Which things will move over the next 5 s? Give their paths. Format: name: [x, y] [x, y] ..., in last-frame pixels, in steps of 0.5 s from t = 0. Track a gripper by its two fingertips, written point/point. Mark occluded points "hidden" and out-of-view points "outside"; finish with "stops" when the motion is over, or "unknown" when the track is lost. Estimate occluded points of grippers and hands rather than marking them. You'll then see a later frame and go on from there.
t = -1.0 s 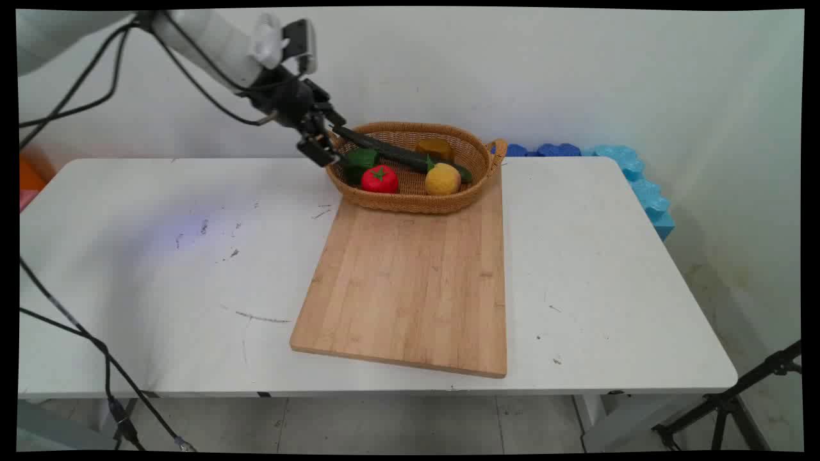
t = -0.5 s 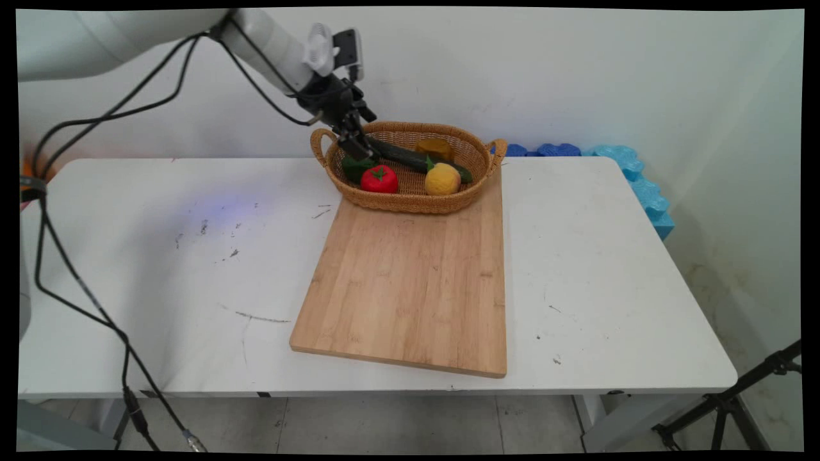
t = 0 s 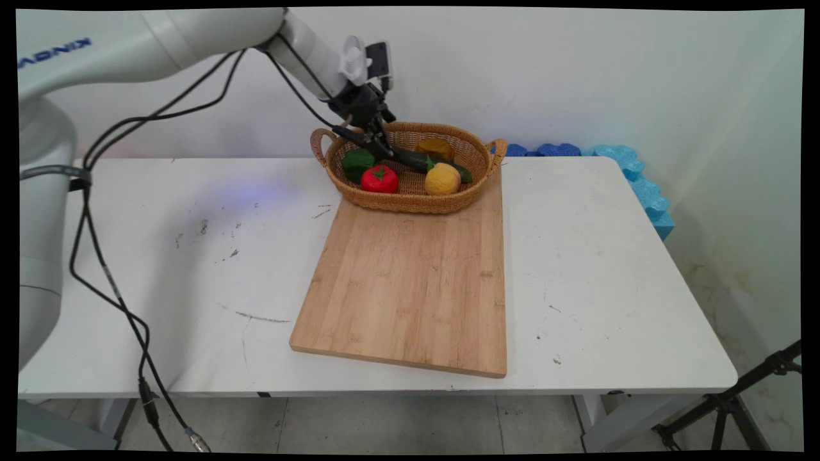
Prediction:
dark green cucumber: [404, 156] [404, 156] [404, 156] [405, 155] [405, 154] [403, 149] [402, 137] [397, 129] [388, 133] [369, 169] [361, 204]
black robot gripper: [384, 158]/[393, 120] [394, 162]/[402, 126] [398, 170]/[407, 136] [401, 169]/[407, 147] [400, 166]/[405, 152] [397, 159]/[402, 146] [395, 147]/[401, 135] [392, 141]/[400, 130] [384, 147]/[393, 137] [364, 181]/[376, 175] [354, 217]/[368, 210]

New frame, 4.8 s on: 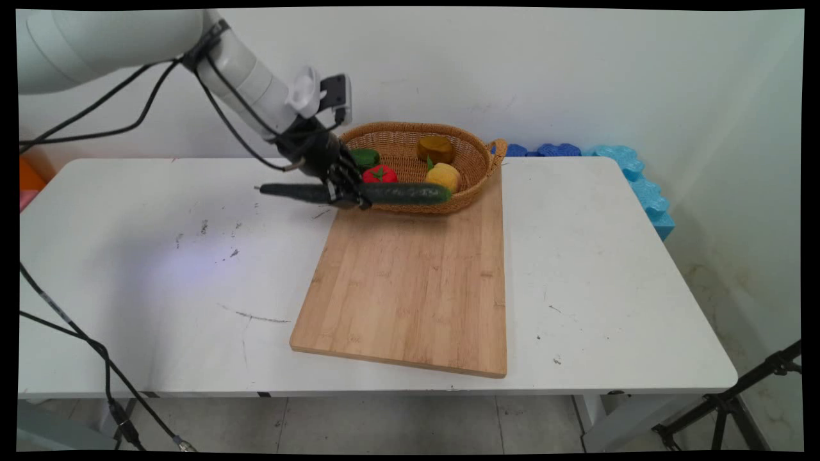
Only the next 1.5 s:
dark green cucumber: [359, 193] [364, 220] [374, 227] [385, 233]
black robot gripper: [352, 206]/[366, 200] [357, 234]/[371, 226] [371, 248]/[381, 227] [386, 260]/[391, 226]

